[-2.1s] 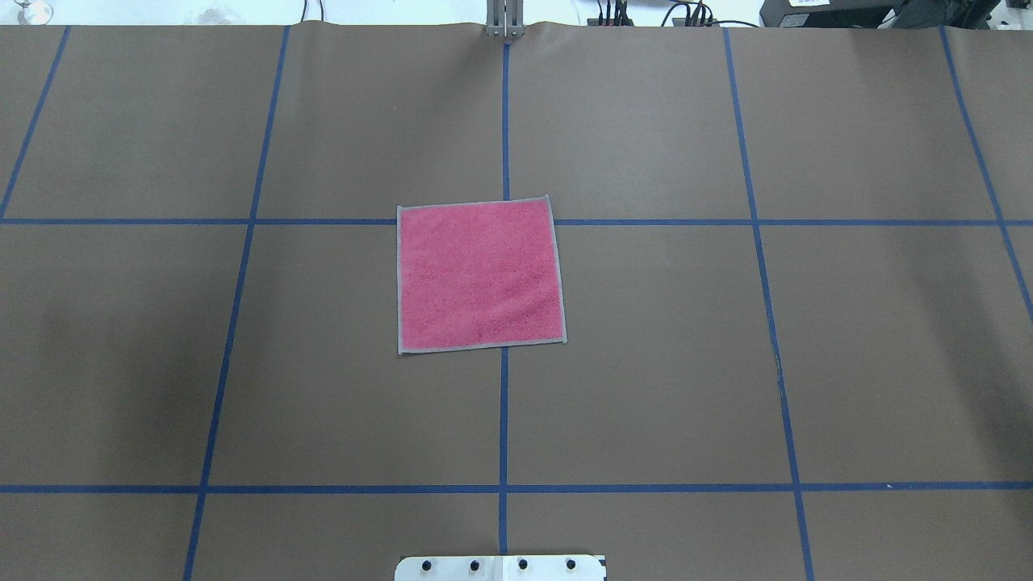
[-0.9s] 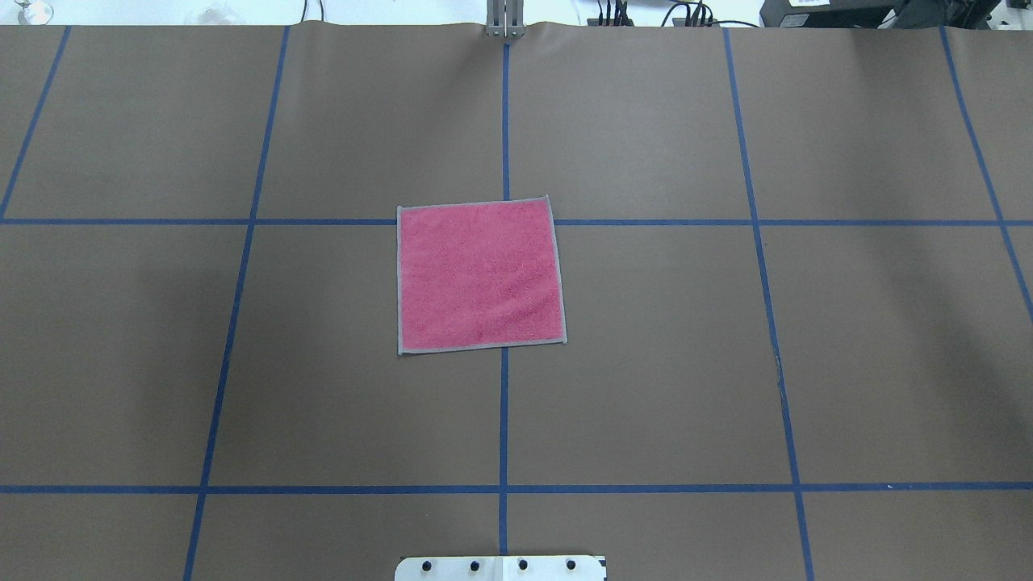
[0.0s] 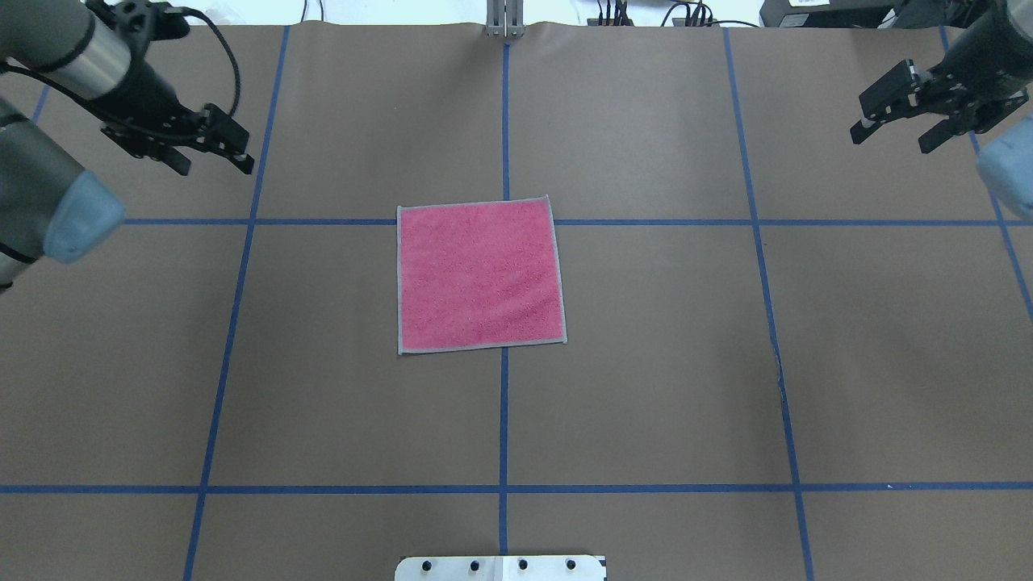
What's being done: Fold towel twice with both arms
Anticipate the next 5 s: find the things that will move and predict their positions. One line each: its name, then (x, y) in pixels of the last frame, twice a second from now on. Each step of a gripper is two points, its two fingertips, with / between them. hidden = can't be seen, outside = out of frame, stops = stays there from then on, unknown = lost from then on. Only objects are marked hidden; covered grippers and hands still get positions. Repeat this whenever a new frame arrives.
robot's left gripper: (193, 173)/(251, 172) (295, 240)/(350, 226) (360, 313)/(415, 290) (387, 354)/(440, 332) (397, 354)/(448, 334) (399, 354)/(448, 335) (397, 354)/(446, 335) (400, 353)/(445, 335) (412, 350)/(440, 339) (427, 342)/(430, 341) (434, 336)/(434, 336)
robot's right gripper: (854, 139)/(917, 147) (782, 176)/(838, 186) (741, 201)/(796, 211) (727, 212)/(782, 220) (726, 213)/(780, 221) (727, 214)/(781, 222) (726, 214)/(781, 221) (726, 214)/(781, 222) (727, 214)/(782, 222) (728, 215)/(782, 223) (719, 214)/(775, 223)

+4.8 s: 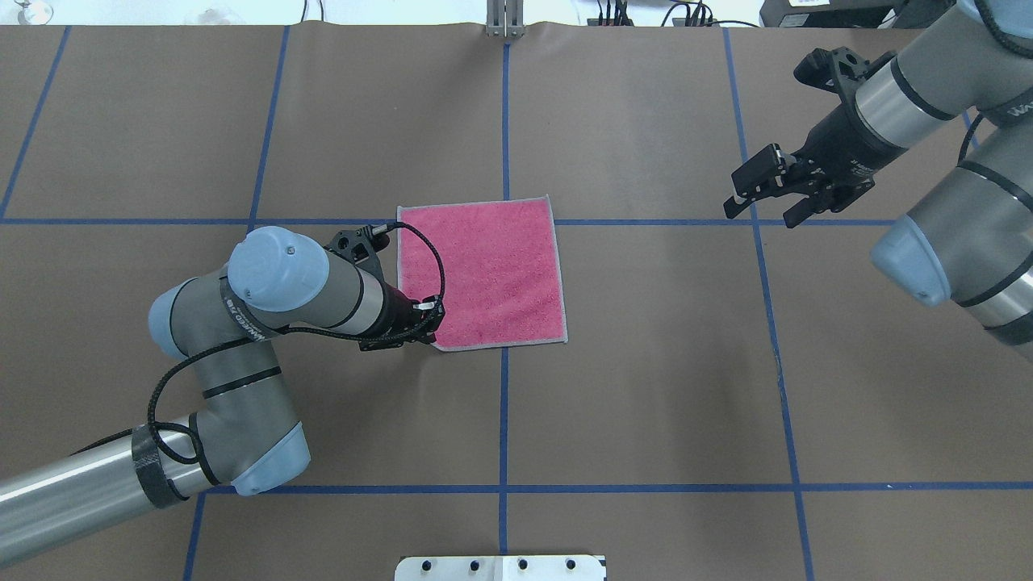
robot's left gripper: (432, 337)/(432, 337) (436, 334)/(437, 333) (437, 333)/(437, 333) (436, 312)/(437, 312) (422, 285)/(422, 284) stops
robot's right gripper: (726, 214)/(782, 223) (667, 224)/(725, 234) (584, 255)/(636, 273) (540, 274)/(591, 295) (534, 276)/(585, 297) (529, 294)/(580, 316) (518, 312)/(569, 334) (510, 320)/(559, 340) (507, 322)/(551, 340) (511, 326)/(551, 342) (519, 331)/(538, 339)

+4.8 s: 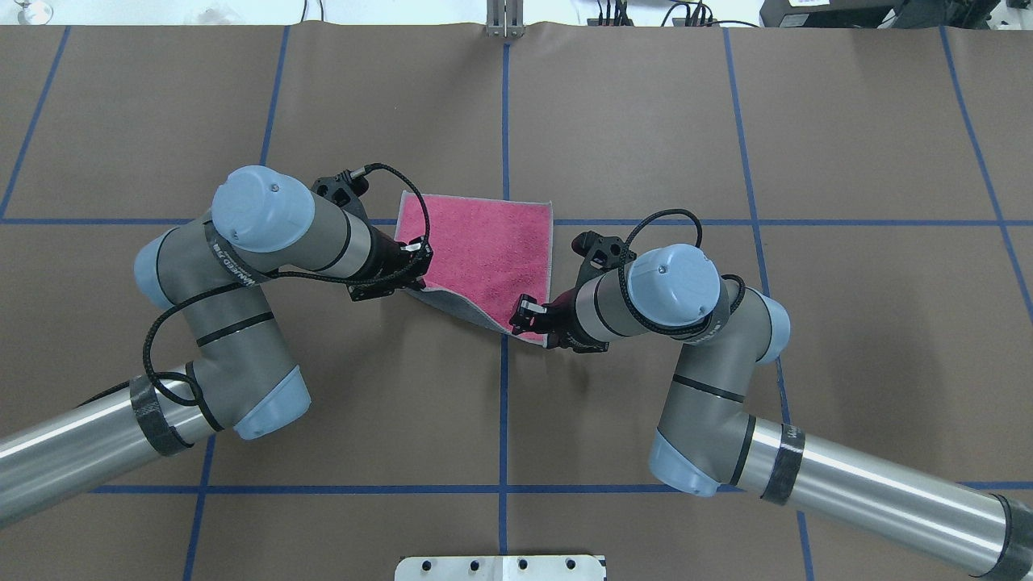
pink and grey towel: (478, 261) (476, 260) (476, 253) (473, 243) (472, 237) (473, 235) stops
robot's left gripper: (421, 284)/(421, 284) (420, 284)/(421, 283) (419, 273)/(419, 273) (421, 255)/(422, 254) (418, 237)/(419, 237) (412, 232)/(412, 232) (411, 230)/(412, 229) (419, 222)/(420, 222) (427, 218)/(428, 218) stops
robot's right gripper: (515, 328)/(547, 342) (523, 332)/(525, 332) (529, 317)/(530, 318) (535, 283)/(536, 283) (527, 249)/(528, 250) (531, 226)/(532, 227) (536, 217)/(537, 218) (532, 212)/(533, 213) (536, 205)/(537, 206) stops

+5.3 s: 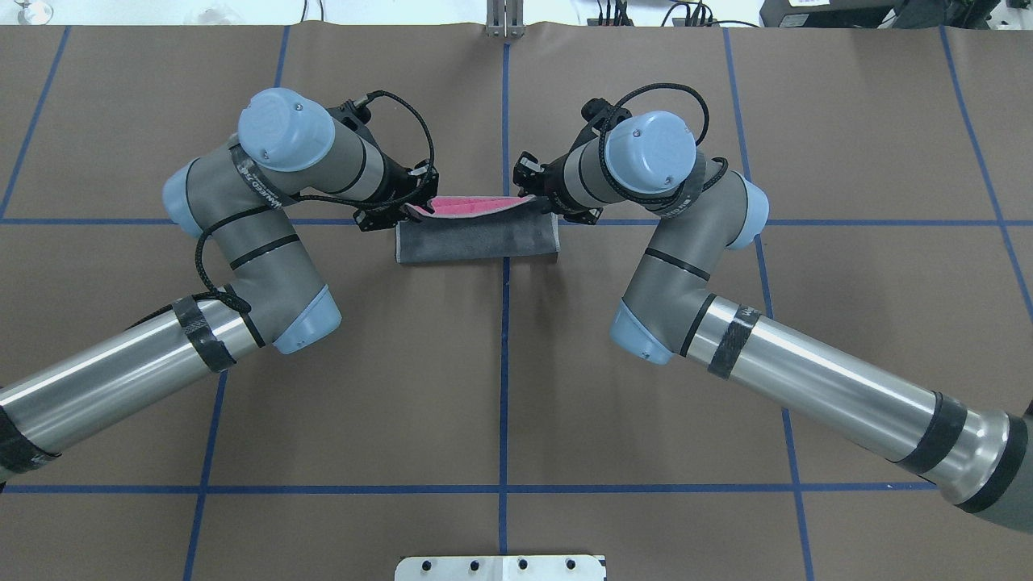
pink and grey towel: (478, 229) (476, 225) (476, 224) (476, 224) (476, 224) (475, 224) (473, 225) (470, 233) (460, 278) (433, 326) (422, 338)
robot's left gripper: (422, 215)/(428, 212) (400, 220)/(443, 187) (395, 200)/(439, 163) (390, 194)/(434, 158) (390, 194)/(433, 157) (388, 192)/(431, 155) (385, 189)/(429, 152) (379, 181)/(422, 143) (370, 176)/(413, 137) (358, 178)/(401, 139) (356, 178)/(399, 140)
robot's right gripper: (525, 193)/(542, 206) (512, 181)/(557, 213) (515, 189)/(559, 223) (524, 205)/(569, 237) (527, 213)/(569, 240) (537, 232)/(557, 243) (543, 241)/(544, 241) (530, 249)/(530, 249) (475, 316)/(475, 316) (411, 376)/(411, 376) (375, 376)/(383, 378)

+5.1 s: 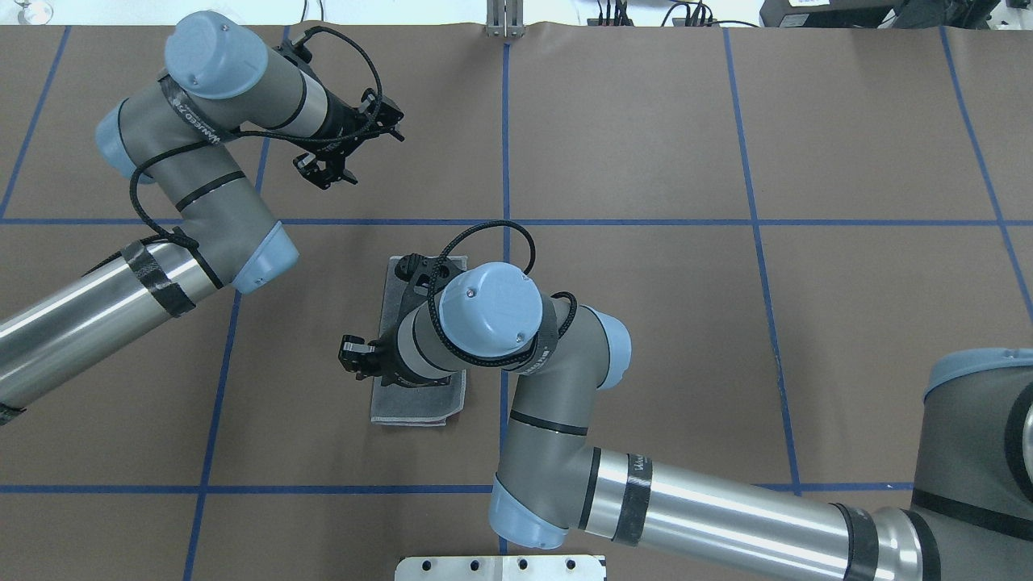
robot's left gripper: (356, 178)/(399, 140) (345, 184)/(389, 147) (305, 216)/(349, 180) (304, 266)/(346, 222) (326, 371)/(373, 329) (345, 421)/(394, 382) (355, 430)/(402, 394) (365, 433)/(404, 404) (372, 430)/(406, 405) (378, 426)/(405, 407) (393, 414)/(394, 413)
robot's right gripper: (364, 373)/(381, 377) (336, 332)/(397, 354) (433, 245)/(493, 273) (549, 213)/(605, 230) (572, 201)/(627, 215) stops

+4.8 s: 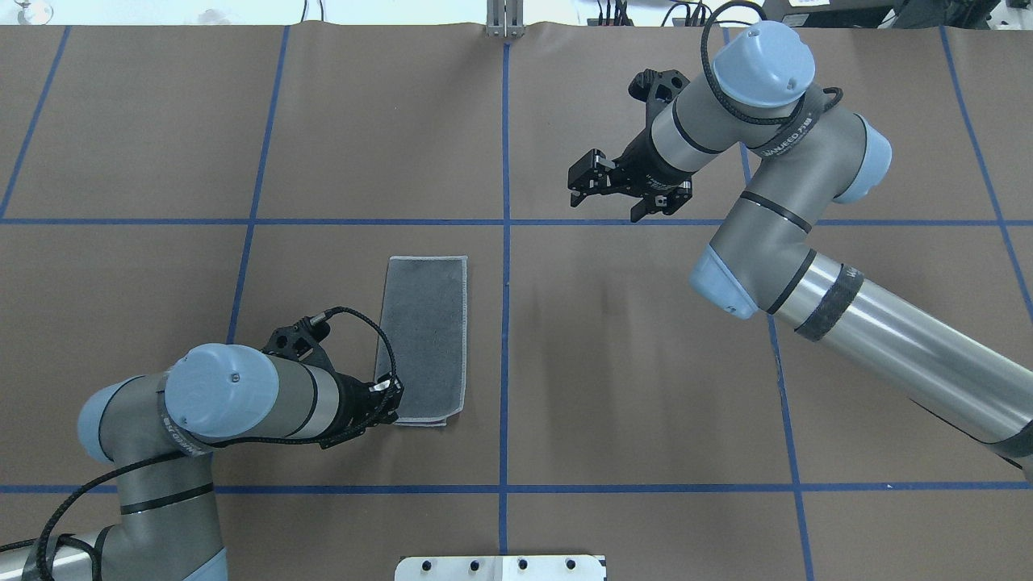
pink and grey towel: (421, 341) (424, 333) (423, 315) (420, 294) (420, 286) stops
robot's left gripper: (392, 416)/(394, 414) (397, 392)/(398, 392) (419, 307)/(420, 306) (420, 251)/(421, 250) (416, 250)/(417, 249) (421, 251)/(432, 238) (394, 242)/(429, 202) (385, 223)/(422, 178) (401, 229)/(437, 185) (409, 238)/(446, 194) (409, 255)/(446, 213)

